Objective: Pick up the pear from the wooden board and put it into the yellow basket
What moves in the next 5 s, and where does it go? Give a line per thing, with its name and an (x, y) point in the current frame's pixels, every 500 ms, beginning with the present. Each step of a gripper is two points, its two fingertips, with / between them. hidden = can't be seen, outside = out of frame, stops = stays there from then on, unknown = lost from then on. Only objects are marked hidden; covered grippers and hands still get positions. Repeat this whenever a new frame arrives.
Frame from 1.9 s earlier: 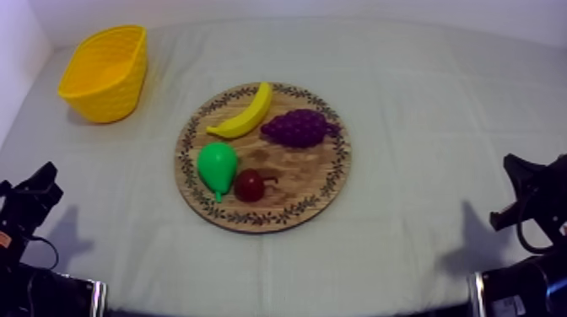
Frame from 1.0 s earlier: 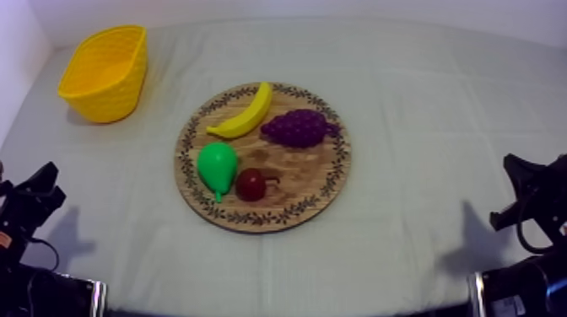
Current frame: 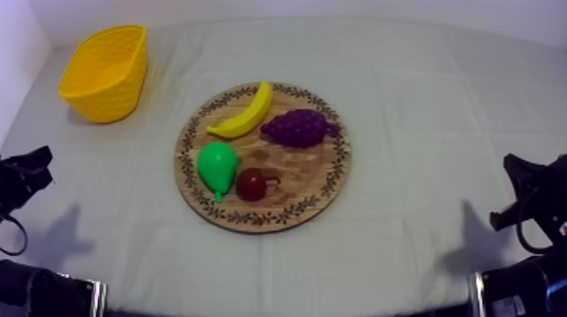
robot's left gripper: (49, 159)/(50, 159) (39, 126)/(39, 126) (84, 119)/(84, 119) (141, 133)/(141, 133) (199, 136)/(199, 136) (179, 134)/(206, 137) (162, 143)/(221, 151) (161, 157)/(225, 167) (184, 159)/(243, 167) (196, 165)/(249, 171) (193, 166)/(233, 170)

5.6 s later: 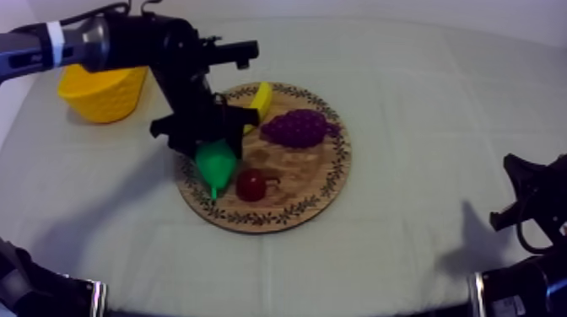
green toy pear: (215, 162) (191, 123) (167, 84) (130, 48) (91, 29) (81, 29) (80, 36) (92, 56) (102, 65) (110, 70) (114, 78)
robot's left gripper: (195, 157)/(235, 162) (178, 111)/(221, 114) (159, 87)/(202, 86) (111, 47)/(147, 43) (66, 34)/(96, 26) (61, 33)/(90, 24) (65, 44)/(94, 36) (82, 63)/(110, 55) (93, 74)/(121, 68) (85, 79)/(124, 69) (79, 75)/(118, 65)

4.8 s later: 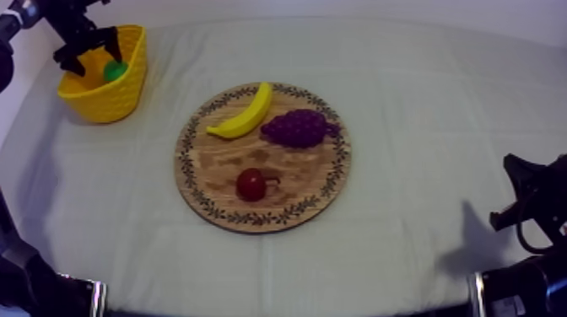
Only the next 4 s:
green toy pear: (115, 73) (113, 85) stops
robot's left gripper: (83, 78)/(121, 68) (70, 68)/(112, 57) (54, 63)/(94, 49) (40, 70)/(75, 57) (23, 106)/(54, 94) (31, 132)/(48, 125) (43, 151)/(44, 150) (61, 178)/(61, 178) (57, 172)/(57, 172)

